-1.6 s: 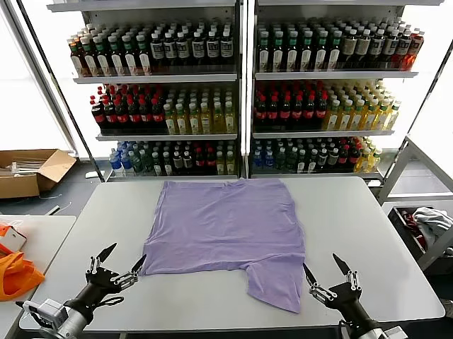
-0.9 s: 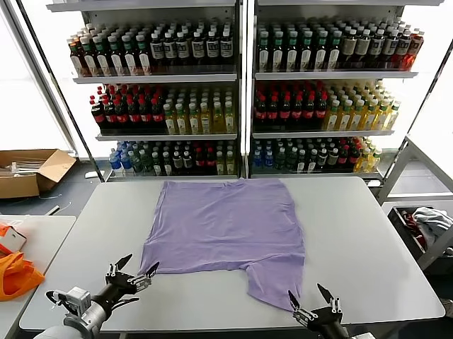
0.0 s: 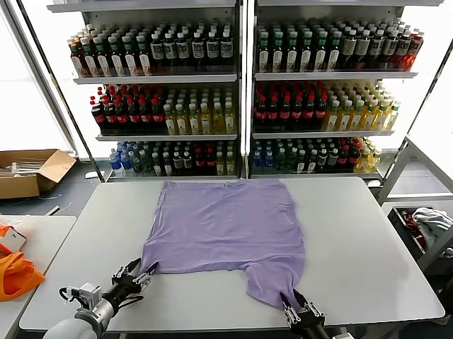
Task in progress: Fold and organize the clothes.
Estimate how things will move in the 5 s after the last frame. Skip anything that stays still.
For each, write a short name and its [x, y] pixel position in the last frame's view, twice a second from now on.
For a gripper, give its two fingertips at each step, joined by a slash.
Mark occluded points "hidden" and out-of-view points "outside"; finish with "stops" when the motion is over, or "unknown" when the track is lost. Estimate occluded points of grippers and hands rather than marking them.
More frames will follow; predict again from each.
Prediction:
purple T-shirt: [231, 233] [230, 237] [229, 242] [228, 246] [227, 246] [227, 237] [227, 230] [227, 230] [227, 230] [226, 231] [226, 234]
robot's left gripper: [143, 260]/[157, 264] [152, 266]/[154, 266] [148, 263]/[150, 264] [134, 274]/[136, 274] [136, 265]/[138, 266] [145, 242]/[146, 243] [153, 232]/[155, 232] [142, 225]/[151, 227] [132, 235]/[156, 238] [142, 245]/[161, 248] [152, 253]/[157, 254]
robot's right gripper: [287, 300]/[280, 302] [284, 300]/[282, 301] [285, 297]/[283, 298] [293, 305]/[291, 306] [300, 275]/[298, 275] [302, 240]/[301, 241] [282, 224]/[281, 225] [292, 222]/[278, 226] [311, 241]/[285, 247] [307, 257]/[287, 261] [296, 265]/[292, 265]

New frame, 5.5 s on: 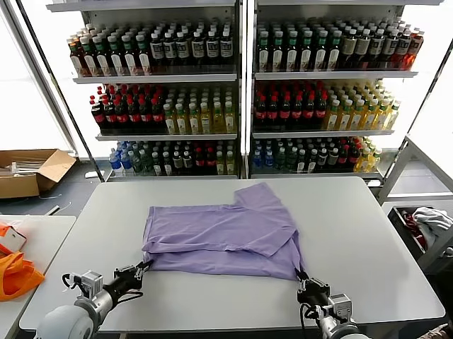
purple T-shirt: [226, 237] [230, 254] [224, 271] [221, 275] [221, 276] [221, 276] [221, 276] [220, 275] [217, 272] [215, 273] [213, 273]
robot's left gripper: [153, 263]/[154, 263] [153, 281]/[155, 281] [139, 303]/[140, 303] [119, 294]/[133, 299] [105, 263]/[132, 273] [123, 243]/[147, 254] [131, 237]/[153, 246] [135, 239]/[155, 247] [144, 242]/[152, 245] [148, 238]/[150, 238] [146, 233]/[147, 234]
robot's right gripper: [298, 276]/[296, 277] [306, 298]/[304, 299] [307, 305]/[305, 305] [318, 287]/[302, 294] [318, 242]/[291, 253] [292, 211]/[271, 221] [277, 202]/[257, 210] [265, 209]/[249, 216] [258, 214]/[253, 216] [256, 206]/[254, 206] [264, 216]/[262, 216]

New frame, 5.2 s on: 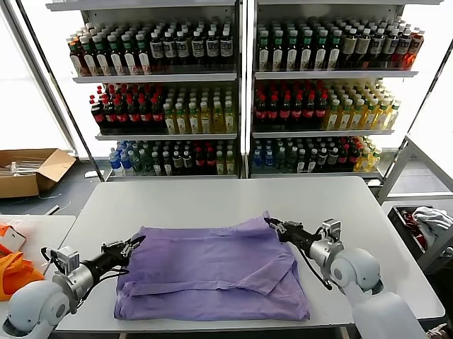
purple T-shirt: [212, 273] [215, 280] [218, 286] [220, 291] [220, 291] [220, 292] [221, 292] [220, 292] [197, 287] [109, 273] [119, 275]
robot's left gripper: [145, 235]/[146, 236] [141, 242]/[143, 243] [134, 268]/[136, 269] [132, 290]/[134, 291] [114, 265]/[131, 271] [92, 286]/[125, 283] [103, 302]/[134, 295] [122, 300]/[133, 297] [102, 271]/[104, 270] [25, 232]/[28, 232] [75, 223]/[77, 223]
robot's right gripper: [268, 225]/[266, 226] [282, 251]/[281, 252] [287, 280]/[285, 281] [289, 286]/[288, 287] [316, 243]/[300, 248] [338, 233]/[310, 240] [339, 236]/[310, 243] [337, 236]/[309, 243] [340, 234]/[311, 242] [335, 234]/[307, 242] [335, 237]/[306, 246]

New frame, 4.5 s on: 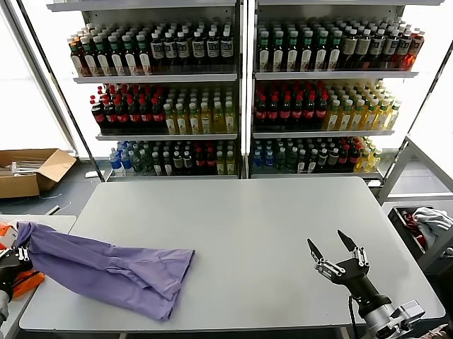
purple T-shirt: [109, 273] [119, 275] [130, 278] [137, 279] [139, 280] [139, 280] [140, 280] [142, 280] [137, 279] [130, 277] [115, 272]
robot's left gripper: [25, 232]/[28, 232] [75, 223]/[77, 223] [134, 246]/[136, 247] [161, 258]/[165, 259] [157, 257]/[176, 262] [115, 238]/[145, 244] [91, 249]/[119, 250] [99, 260]/[126, 260] [108, 261]/[124, 262] [110, 262]/[112, 262] [74, 243]/[76, 243]
robot's right gripper: [335, 234]/[307, 242] [335, 237]/[306, 246] [333, 238]/[304, 246] [327, 238]/[298, 247] stops

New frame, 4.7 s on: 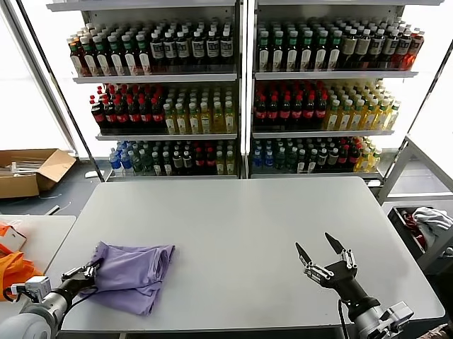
purple T-shirt: [127, 276] [107, 269] [86, 262] [65, 254] [101, 263] [135, 267] [147, 272] [147, 272] [148, 272] [154, 273] [207, 266]
robot's left gripper: [101, 258]/[103, 258] [54, 231]/[57, 231] [29, 211]/[32, 210] [53, 219]/[56, 219] [120, 240]/[123, 239] [164, 244]/[170, 241] [168, 235]/[189, 228] [124, 220]/[152, 216] [108, 216]/[137, 213] [101, 216]/[131, 212] [102, 217]/[132, 212]
robot's right gripper: [323, 237]/[295, 246] [325, 237]/[297, 246] [330, 236]/[302, 245] [330, 235]/[301, 243] [321, 236]/[293, 245] [308, 243]/[280, 252] [266, 253]/[240, 259] [210, 264]/[184, 272] [189, 269]/[176, 274] [192, 273]/[190, 274] [242, 268]/[240, 269]

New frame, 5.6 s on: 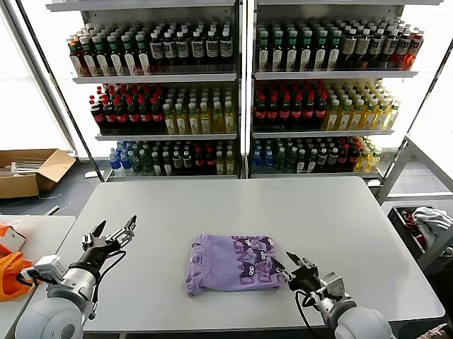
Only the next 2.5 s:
robot's left gripper: [108, 220]/[136, 215] [109, 222]/[138, 217] [110, 227]/[139, 222] [112, 228]/[140, 222] [105, 226]/[134, 221] [99, 225]/[128, 222]
robot's right gripper: [285, 256]/[274, 263] [276, 237]/[251, 250] [237, 236]/[212, 246] [234, 227]/[209, 239] [290, 202]/[261, 210] [353, 224]/[321, 228]

